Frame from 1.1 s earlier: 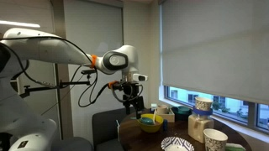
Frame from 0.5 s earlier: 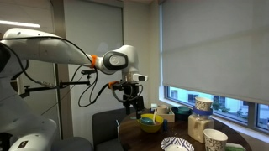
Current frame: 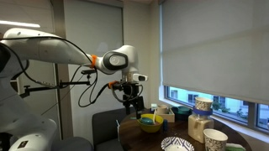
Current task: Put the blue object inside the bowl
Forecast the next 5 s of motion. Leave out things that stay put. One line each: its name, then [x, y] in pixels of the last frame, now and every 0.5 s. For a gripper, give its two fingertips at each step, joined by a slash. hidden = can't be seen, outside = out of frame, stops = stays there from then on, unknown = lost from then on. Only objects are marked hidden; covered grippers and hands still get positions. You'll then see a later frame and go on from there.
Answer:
teal blue measuring cup: [145, 121] [145, 121] [145, 121] [145, 121] [145, 121] [145, 121] [145, 121] [145, 121] [147, 119] [150, 116] [169, 112]
gripper: [139, 119]/[129, 115] [139, 119]/[129, 115] [140, 119]/[130, 115] [156, 125]/[146, 121] [162, 125]/[152, 120] [160, 125]/[152, 119] [152, 121]/[147, 115] [151, 124]/[148, 119] [150, 124]/[149, 122] [152, 120]/[152, 120] [171, 117]/[171, 116]

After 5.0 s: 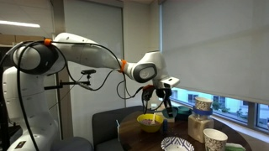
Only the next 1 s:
teal blue measuring cup: [169, 112] [182, 133] [178, 144]
gripper: [171, 117]/[171, 116] [185, 137]/[185, 137] [178, 149]/[179, 146]

